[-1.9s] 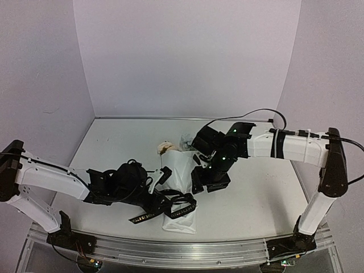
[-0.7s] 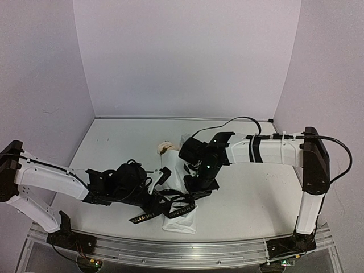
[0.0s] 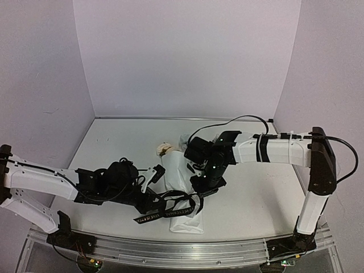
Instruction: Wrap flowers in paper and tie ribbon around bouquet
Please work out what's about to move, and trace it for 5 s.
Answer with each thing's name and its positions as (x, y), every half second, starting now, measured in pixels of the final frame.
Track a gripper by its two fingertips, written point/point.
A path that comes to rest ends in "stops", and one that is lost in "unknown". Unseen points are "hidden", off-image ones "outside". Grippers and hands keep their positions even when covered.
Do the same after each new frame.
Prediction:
left gripper: (166, 203)/(163, 208) (164, 203)/(161, 208) (161, 202)/(158, 208) (162, 203)/(158, 209) (169, 205)/(165, 213) (173, 207)/(168, 215) (172, 207)/(166, 215) (171, 207)/(164, 215) stops
right gripper: (197, 193)/(200, 197) (196, 196)/(200, 199) (196, 198)/(199, 201) (196, 200)/(198, 203) (196, 200)/(198, 203) (197, 199)/(200, 203) (200, 198)/(203, 201) (204, 196)/(207, 200) (214, 196)/(216, 200) (219, 196)/(222, 199) (219, 195)/(222, 197)

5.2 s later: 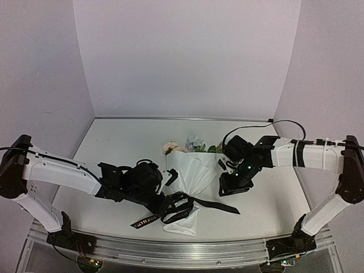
left gripper: (169, 206)/(163, 214) (168, 210)/(162, 217) (175, 210)/(171, 216) (198, 202)/(195, 207) (216, 209)/(213, 213) (223, 207)/(218, 212) (176, 191)/(172, 196) (161, 197)/(157, 204) (163, 202)/(158, 211) (160, 195)/(157, 202) (157, 192)/(154, 197)
right gripper: (219, 194)/(222, 196) (221, 195)/(224, 197) (225, 197)/(230, 199) (234, 196)/(241, 200) (244, 197)/(250, 203) (243, 197)/(249, 203) (216, 201)/(225, 209) (203, 203)/(211, 213) (202, 205)/(208, 217) (210, 207)/(216, 220) (217, 208)/(224, 222)

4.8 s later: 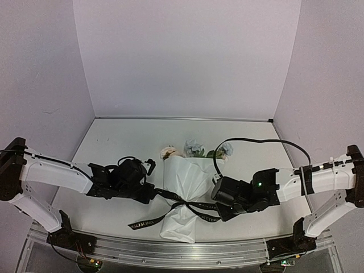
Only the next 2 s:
left gripper: (157, 192)/(155, 196) (156, 192)/(153, 198) (155, 181)/(152, 188) (153, 150)/(151, 156) (147, 145)/(146, 150)
right gripper: (217, 208)/(223, 221) (218, 209)/(225, 223) (223, 206)/(231, 220) (237, 194)/(246, 209) (246, 192)/(256, 208)

